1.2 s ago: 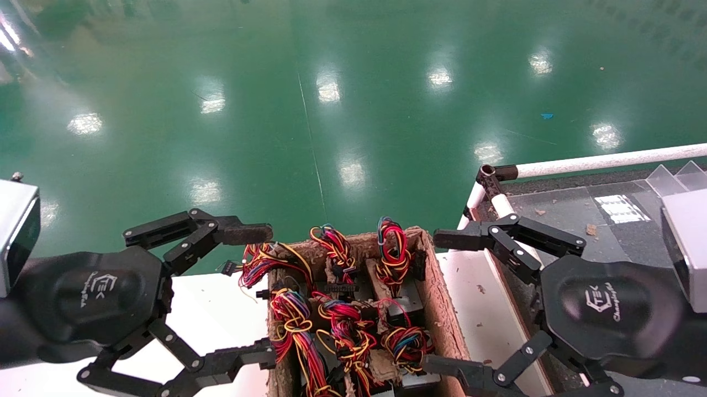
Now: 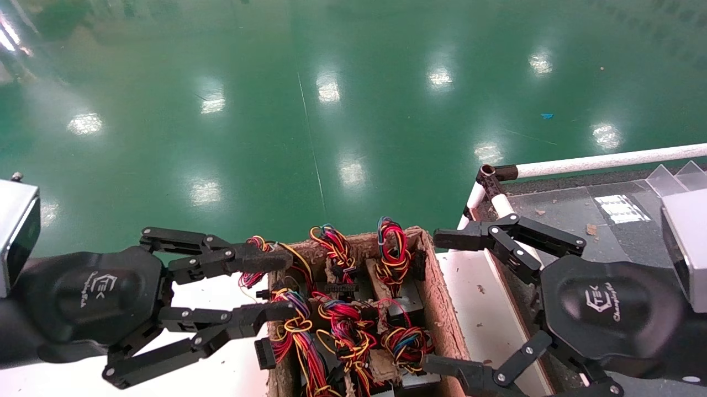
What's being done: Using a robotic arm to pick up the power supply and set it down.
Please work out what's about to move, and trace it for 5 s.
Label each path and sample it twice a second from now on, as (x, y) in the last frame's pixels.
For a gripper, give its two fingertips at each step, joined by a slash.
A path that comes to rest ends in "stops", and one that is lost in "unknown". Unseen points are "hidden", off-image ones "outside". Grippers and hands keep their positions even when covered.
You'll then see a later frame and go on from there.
gray power supply with wires: (413, 368) (413, 368) (413, 368) (413, 368) (413, 368) (413, 368) (413, 367) (412, 364) (416, 335) (448, 238) (528, 169)
robot's left gripper: (291, 318)/(289, 258) (295, 295)/(294, 277) (295, 290)/(295, 282) (294, 303)/(293, 270) (287, 331)/(284, 249) (277, 352)/(273, 235) stops
robot's right gripper: (448, 366)/(450, 268) (448, 366)/(450, 268) (448, 365)/(451, 268) (439, 371)/(444, 289) (437, 388)/(437, 320) (428, 368)/(425, 313) (412, 344)/(410, 310) (403, 333)/(403, 319) (411, 300)/(412, 295) (457, 192)/(459, 187) (555, 109)/(558, 103)

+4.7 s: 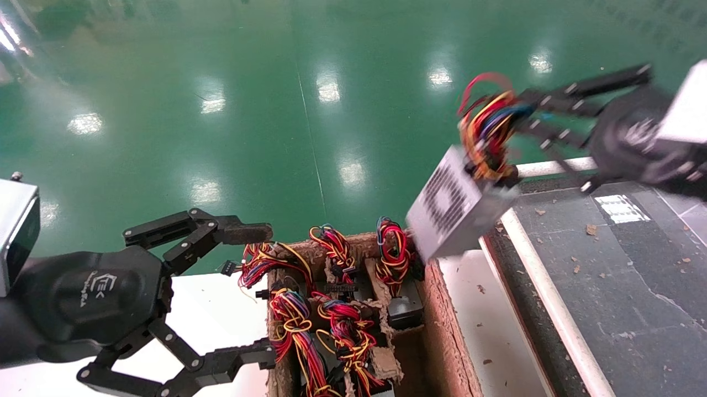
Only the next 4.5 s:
gray power supply with wires: (468, 182) (568, 161) (552, 172) (532, 171) (529, 174) stops
robot's right gripper: (499, 141)/(502, 135) (576, 112)/(579, 107) (570, 118)/(573, 114) (540, 115)/(543, 111) (537, 128)/(541, 122) (544, 147)/(554, 130) (547, 155)/(571, 119) (515, 179)/(545, 133) (481, 215)/(506, 163) (461, 252)/(481, 191)

